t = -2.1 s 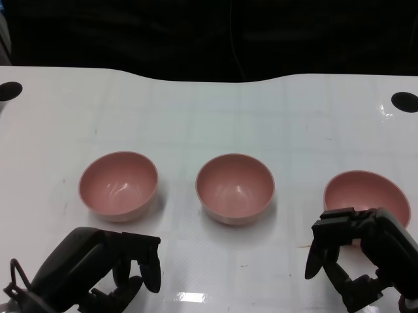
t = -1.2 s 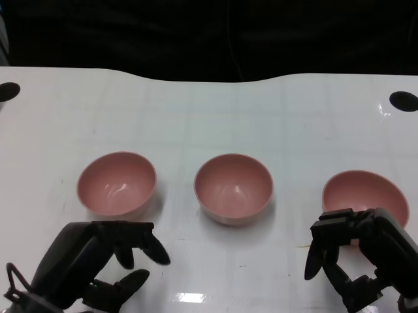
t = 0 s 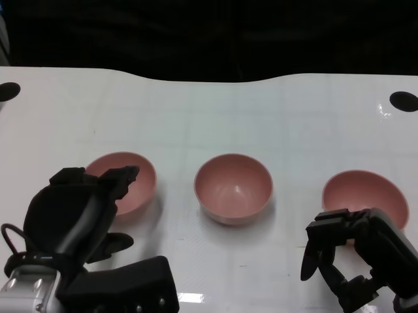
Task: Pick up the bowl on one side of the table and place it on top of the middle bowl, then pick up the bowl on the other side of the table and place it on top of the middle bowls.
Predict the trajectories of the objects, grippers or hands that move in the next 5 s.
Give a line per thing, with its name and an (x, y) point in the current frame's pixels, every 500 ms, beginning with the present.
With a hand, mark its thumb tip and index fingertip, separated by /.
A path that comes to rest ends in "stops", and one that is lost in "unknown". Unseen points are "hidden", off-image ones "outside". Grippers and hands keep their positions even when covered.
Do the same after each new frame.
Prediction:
pink bowl: (119, 186) (119, 186) (127, 168) (136, 150) (165, 133) (217, 144) (232, 166) (236, 183) (237, 186) stops
left robot hand: (132, 241)/(137, 170) (132, 231)/(131, 184) (143, 212)/(141, 174) (154, 193)/(151, 165) (179, 179)/(176, 157) (211, 191)/(219, 168) (220, 207)/(237, 172) (223, 215)/(253, 154) (212, 230)/(242, 157) (189, 242)/(215, 194) (165, 253)/(187, 237)
right robot hand: (322, 265)/(304, 279) (320, 263)/(302, 278) (319, 263)/(301, 279) (318, 264)/(300, 279) (317, 264)/(299, 280) (315, 266)/(297, 281) (313, 267)/(295, 282) (313, 267)/(295, 282) (312, 266)/(294, 281) (311, 263)/(292, 277) (310, 260)/(290, 272)

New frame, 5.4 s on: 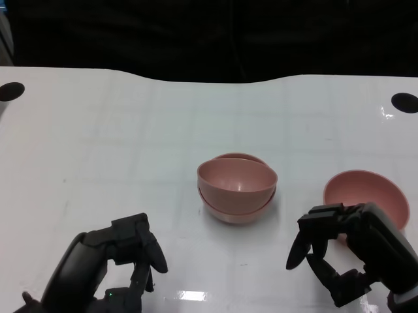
pink bowl: (366, 208) (366, 208) (366, 208) (366, 208) (368, 206) (368, 194) (329, 162) (282, 135) (252, 138) (236, 158) (233, 157)
left robot hand: (145, 262)/(164, 271) (144, 264)/(162, 275) (142, 265)/(160, 278) (145, 265)/(165, 279) stops
right robot hand: (310, 257)/(289, 268) (326, 258)/(304, 228) (343, 258)/(320, 189) (349, 255)/(326, 193) (354, 245)/(337, 204) (354, 232)/(338, 197) (315, 208)/(304, 181) (275, 182)/(269, 159) (256, 182)/(245, 157) (247, 194)/(225, 165) (242, 188)/(213, 152)

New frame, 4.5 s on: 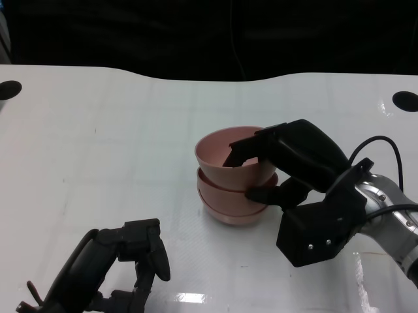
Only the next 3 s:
pink bowl: (236, 158) (233, 157) (233, 173) stops
left robot hand: (147, 264)/(167, 280) (146, 265)/(166, 280) (146, 265)/(166, 280) (146, 264)/(166, 280) (147, 262)/(166, 277) (145, 262)/(164, 276) (141, 260)/(160, 273)
right robot hand: (247, 194)/(225, 165) (242, 188)/(213, 152) (247, 193)/(220, 154) (255, 206)/(224, 145) (274, 222)/(249, 159) (303, 240)/(281, 218) (325, 254)/(304, 263)

